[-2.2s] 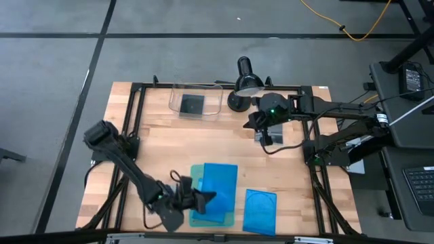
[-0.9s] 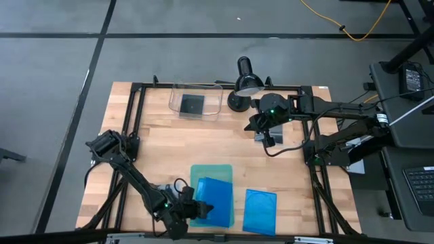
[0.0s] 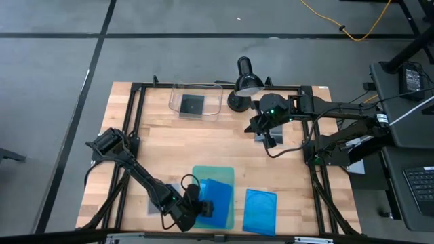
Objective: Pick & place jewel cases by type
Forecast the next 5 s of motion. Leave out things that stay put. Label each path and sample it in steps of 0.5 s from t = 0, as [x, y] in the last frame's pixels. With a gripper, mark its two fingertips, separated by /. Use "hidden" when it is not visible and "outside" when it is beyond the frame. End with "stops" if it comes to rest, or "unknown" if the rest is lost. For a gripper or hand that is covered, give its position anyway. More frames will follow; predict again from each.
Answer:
black jewel case: [269, 131] [269, 131] [269, 131] [269, 131] [269, 131] [266, 133] [257, 136] [239, 141] [228, 144] stops
robot's left gripper: [210, 209]/[214, 209] [196, 204]/[201, 205] [186, 175]/[191, 177] [177, 149]/[183, 151] [171, 125]/[171, 125] [165, 108]/[165, 108] [165, 106]/[165, 106] [173, 115]/[173, 115] [183, 131]/[183, 131] [191, 144]/[192, 145] [199, 145]/[203, 147]
robot's right gripper: [245, 132]/[245, 132] [246, 133]/[246, 132] [247, 135]/[247, 134] [256, 135]/[256, 135] [263, 120]/[264, 120] [271, 129]/[271, 129] [262, 134]/[262, 134] [243, 139]/[243, 139] [228, 138]/[228, 138] [233, 133]/[233, 133] [248, 136]/[248, 136]

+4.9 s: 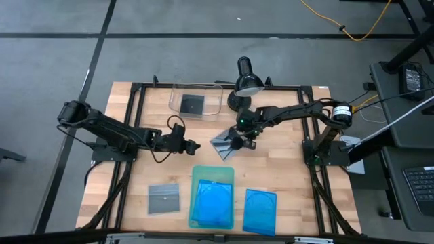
black jewel case: [227, 144] [226, 144] [225, 145] [224, 145] [224, 145] [224, 145] [220, 146] [215, 147] stops
robot's left gripper: [197, 145]/[201, 146] [205, 150]/[210, 150] [205, 153]/[210, 153] [203, 153]/[208, 154] [203, 152]/[208, 153] [203, 152]/[208, 153] [203, 151]/[208, 152] [194, 152]/[201, 153] [195, 148]/[201, 148] [199, 147]/[205, 146] [202, 143]/[207, 142]
robot's right gripper: [245, 136]/[245, 136] [247, 138]/[247, 138] [238, 144]/[238, 144] [233, 141]/[233, 141] [246, 139]/[246, 139] [244, 142]/[244, 142] [237, 144]/[237, 144] [229, 145]/[229, 145] stops

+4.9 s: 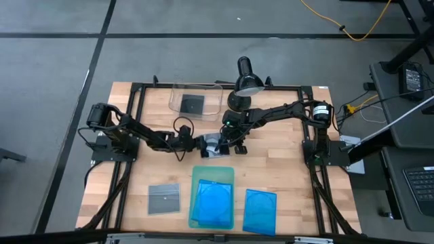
black jewel case: [215, 145] [215, 142] [215, 140] [214, 138] [214, 138] [213, 138] [212, 133] [208, 121] [200, 114] [197, 109] [200, 104]
robot's left gripper: [202, 144]/[207, 143] [203, 140]/[208, 139] [206, 135]/[211, 135] [210, 134]/[214, 134] [210, 136]/[213, 136] [209, 136]/[210, 136] [209, 136]/[209, 136] [204, 124]/[205, 124] [188, 111]/[189, 111] [181, 112]/[181, 114] [185, 108]/[186, 109]
robot's right gripper: [229, 147]/[229, 147] [229, 147]/[229, 147] [228, 147]/[228, 147] [225, 145]/[225, 145] [226, 146]/[226, 146] [227, 147]/[227, 147] [232, 143]/[232, 143] [240, 130]/[240, 130] [250, 115]/[250, 115] stops

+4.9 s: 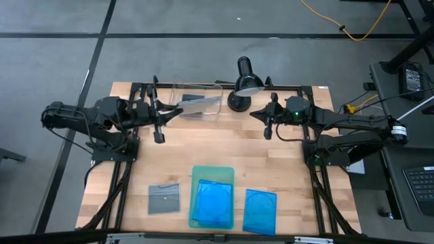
black jewel case: [199, 106] [201, 97] [200, 95] [194, 87] [198, 89] [186, 90] [180, 85] [185, 85] [193, 87] [197, 92] [194, 98]
robot's left gripper: [183, 108]/[183, 110] [193, 102]/[193, 103] [197, 104]/[197, 105] [188, 93]/[189, 94] [188, 90]/[188, 91] [179, 90]/[180, 91] [174, 84]/[175, 84] [183, 81]/[184, 81] [190, 81]/[190, 81] [191, 92]/[192, 92] [189, 94]/[189, 94]

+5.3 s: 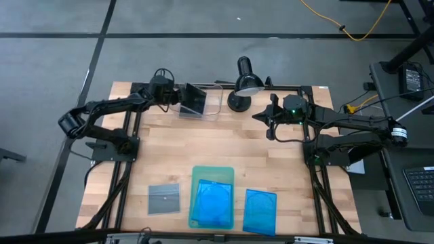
black jewel case: [193, 99] [194, 101] [195, 103] [198, 105] [201, 107] stops
robot's left gripper: [188, 97]/[189, 96] [189, 99]/[190, 99] [188, 100]/[191, 99] [184, 98]/[188, 97] [182, 89]/[185, 89] [184, 113]/[184, 114] [175, 162]/[176, 163] [166, 198]/[166, 198] [164, 223]/[164, 223] [155, 225]/[155, 225] [160, 215]/[160, 215]

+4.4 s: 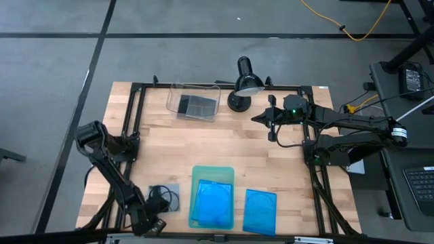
black jewel case: [163, 199] [165, 195] [167, 192] [168, 182] [169, 171] [170, 161] [165, 147] [159, 134] [156, 127] stops
robot's left gripper: [154, 226]/[154, 226] [158, 217]/[158, 217] [167, 205]/[167, 205] [170, 197]/[170, 197] [173, 185]/[173, 185] [173, 171]/[173, 171] [176, 143]/[176, 143] [158, 132]/[158, 133] [149, 124]/[149, 124] [146, 116]/[146, 116] [147, 123]/[147, 123]

